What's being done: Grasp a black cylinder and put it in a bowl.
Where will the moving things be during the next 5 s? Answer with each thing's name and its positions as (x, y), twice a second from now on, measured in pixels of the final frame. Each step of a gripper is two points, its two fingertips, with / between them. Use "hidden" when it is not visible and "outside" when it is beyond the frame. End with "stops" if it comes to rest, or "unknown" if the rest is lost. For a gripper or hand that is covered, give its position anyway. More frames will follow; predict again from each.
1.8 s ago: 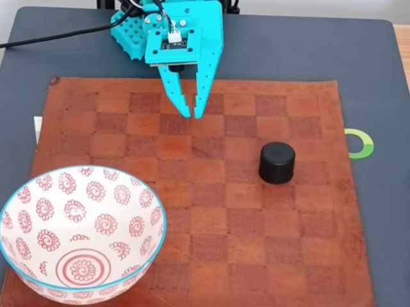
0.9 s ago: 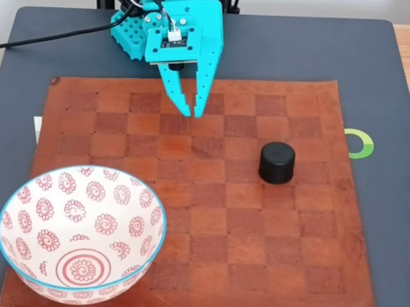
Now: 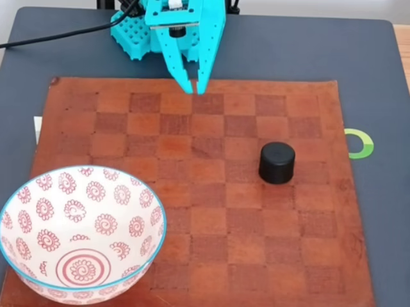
black cylinder: (277, 163) (277, 163) (277, 163) (277, 163) (277, 163) (277, 163) (277, 163) (277, 163) (279, 163) (265, 145) (243, 115)
turquoise gripper: (190, 93)/(200, 93) (187, 88)/(197, 89) (196, 107)/(223, 105) (223, 123)/(271, 116) (242, 131)/(307, 122) (250, 145)/(314, 138) (246, 158)/(308, 155) (245, 167)/(304, 163) (257, 169)/(299, 165) (246, 150)/(283, 148) (222, 123)/(262, 120)

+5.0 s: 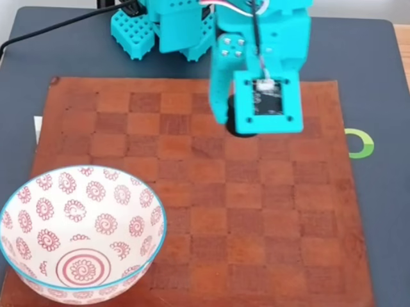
black cylinder: (243, 115) (189, 110) (148, 128) (108, 145) (83, 187) (84, 264) stops
turquoise gripper: (222, 123)/(262, 120) (167, 116)/(210, 114) (125, 135)/(170, 134) (83, 153)/(130, 154) (53, 172)/(107, 175) (41, 193)/(107, 196) (85, 178)/(99, 180) (60, 118)/(72, 121) (67, 78)/(79, 81) (137, 67)/(147, 70) (170, 87)/(180, 90)

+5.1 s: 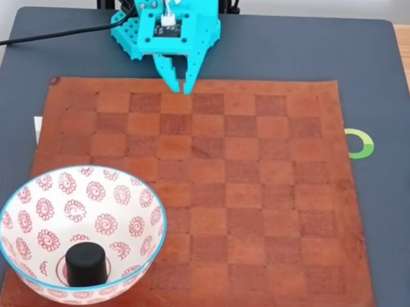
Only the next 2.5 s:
turquoise gripper: (177, 91)/(186, 93) (176, 104)/(186, 106) (177, 107)/(186, 109) (176, 115)/(186, 116) stops

